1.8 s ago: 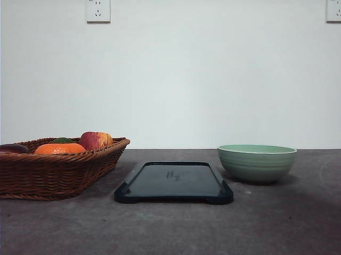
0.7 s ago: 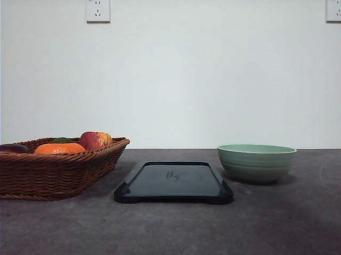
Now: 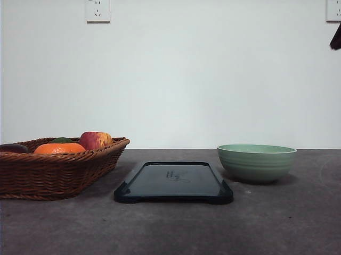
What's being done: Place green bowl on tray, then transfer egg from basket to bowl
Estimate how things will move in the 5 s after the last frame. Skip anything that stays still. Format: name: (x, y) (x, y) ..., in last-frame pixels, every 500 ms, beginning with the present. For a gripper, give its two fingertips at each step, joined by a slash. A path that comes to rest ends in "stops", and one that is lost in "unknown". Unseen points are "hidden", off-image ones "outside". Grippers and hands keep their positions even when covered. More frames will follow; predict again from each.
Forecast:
green bowl: (257, 164) (257, 164) (257, 164) (257, 164) (257, 164) (257, 164) (248, 135) (202, 109) (177, 123) (170, 154) (169, 159)
robot's left gripper: outside (6, 55)/(6, 55) (6, 64)/(23, 56) (6, 64)/(23, 56) (11, 60)/(28, 52) (12, 58)/(29, 51) stops
robot's right gripper: (331, 46)/(331, 46) (312, 75)/(313, 75) (301, 80)/(321, 88) (287, 104)/(307, 111) (282, 138)/(301, 143) (286, 160)/(290, 161) (284, 144)/(284, 144) (219, 89)/(219, 89) (197, 128)/(197, 128) (194, 152)/(194, 152) (190, 151)/(200, 153)

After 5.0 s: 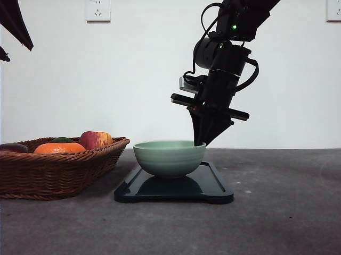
robot's left gripper: (14, 57)/(30, 49) (14, 57)/(30, 49) (7, 64)/(24, 56) (1, 68)/(19, 60) (1, 68)/(19, 60) (27, 72)/(44, 66) (53, 109)/(75, 106) (58, 140)/(79, 139) (55, 163)/(77, 162) (60, 166)/(71, 166) (60, 137)/(70, 136)
robot's right gripper: (192, 152)/(198, 153) (194, 129)/(205, 131) (195, 107)/(206, 110) (251, 95)/(264, 98) (311, 44)/(325, 49) (309, 43)/(323, 48) (307, 41)/(321, 46) (306, 41)/(321, 46) (301, 36)/(316, 42) stops

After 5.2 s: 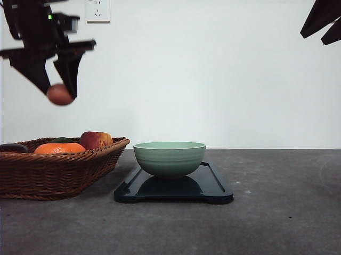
brown egg: (60, 95) (125, 68) (153, 95) (169, 135) (169, 152) hidden hidden hidden hidden hidden hidden
robot's left gripper: (61, 101)/(72, 100) (126, 73)/(135, 68) (161, 106)/(171, 104) (172, 141)/(181, 140) (172, 159)/(182, 159) (170, 164)/(183, 164) (167, 166)/(183, 166) (168, 146)/(185, 144) (155, 95)/(172, 91) (94, 76)/(113, 69) (27, 100)/(49, 92)
robot's right gripper: (301, 36)/(316, 42) (296, 27)/(310, 32) (296, 26)/(310, 32) (296, 27)/(310, 32) (296, 27)/(310, 32) (296, 27)/(310, 32) (296, 27)/(310, 33) (296, 27)/(310, 33) (299, 32)/(313, 38) (301, 35)/(315, 41) (296, 37)/(310, 43)

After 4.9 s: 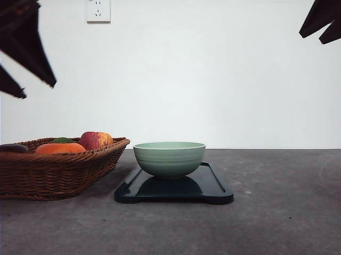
robot's left gripper: (34, 94)/(55, 86) (34, 97)/(34, 97) (35, 96)/(35, 96) (13, 84)/(13, 84) outside outside stops
robot's right gripper: (300, 36)/(314, 41) (297, 46)/(298, 46) (296, 46)/(297, 47) (296, 46)/(297, 47) (296, 46)/(297, 47) (296, 46)/(297, 47) (296, 46)/(297, 47) (306, 46)/(307, 46) outside outside outside

